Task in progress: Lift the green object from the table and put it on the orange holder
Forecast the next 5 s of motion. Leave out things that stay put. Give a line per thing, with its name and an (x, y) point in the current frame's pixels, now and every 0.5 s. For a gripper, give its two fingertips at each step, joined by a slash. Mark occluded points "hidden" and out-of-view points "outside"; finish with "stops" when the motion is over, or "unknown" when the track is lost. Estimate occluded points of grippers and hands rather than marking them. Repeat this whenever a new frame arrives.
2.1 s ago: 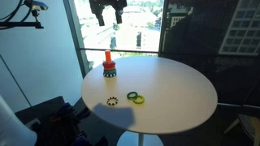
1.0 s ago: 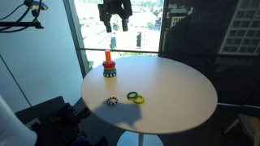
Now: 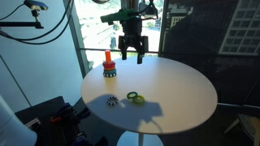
gripper: (139, 64)/(125, 60) (144, 79)/(132, 71) (144, 81)/(133, 73) (143, 87)/(134, 78) (138, 99)/(132, 88) (137, 105)/(131, 94) (138, 102)/(130, 93) (138, 101)/(131, 94) (137, 102)/(131, 95) (138, 99)/(131, 91) (137, 97)/(129, 90)

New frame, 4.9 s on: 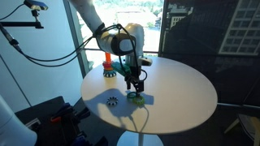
dark green ring: (132, 95) (132, 95) (132, 95) (132, 95) (133, 95) (133, 95) (132, 93) (127, 82) (120, 69) (119, 62) (119, 62)
gripper: (137, 97)/(129, 90) (137, 98)/(128, 91) (136, 99)/(128, 92) (136, 99)/(128, 93) (137, 99)/(129, 92) (137, 99)/(131, 94) (136, 96)/(130, 92) (130, 86)/(125, 81) (123, 72)/(118, 68) (123, 66)/(117, 62) (123, 66)/(117, 62)

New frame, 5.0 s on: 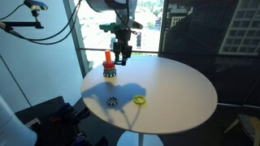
dark green ring: (119, 62) (116, 57) (112, 48) (111, 47) (109, 49) (108, 50) (108, 51) (107, 52) (107, 53) (107, 57) (107, 59)
gripper: (123, 66)/(117, 62) (119, 60)/(113, 58) (116, 50)/(110, 49) (115, 48)/(109, 47) (113, 50)/(107, 49) (112, 51)/(105, 49) (111, 52)/(105, 50) (111, 52)/(104, 50) (109, 55)/(103, 52) (112, 54)/(103, 51) (112, 47)/(102, 45)

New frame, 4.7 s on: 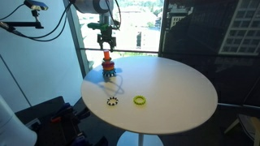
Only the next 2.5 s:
gripper: (111, 52)/(102, 50) (113, 44)/(103, 43) (117, 38)/(107, 38) (114, 36)/(104, 36) (103, 27)/(93, 27) (95, 16)/(86, 18)

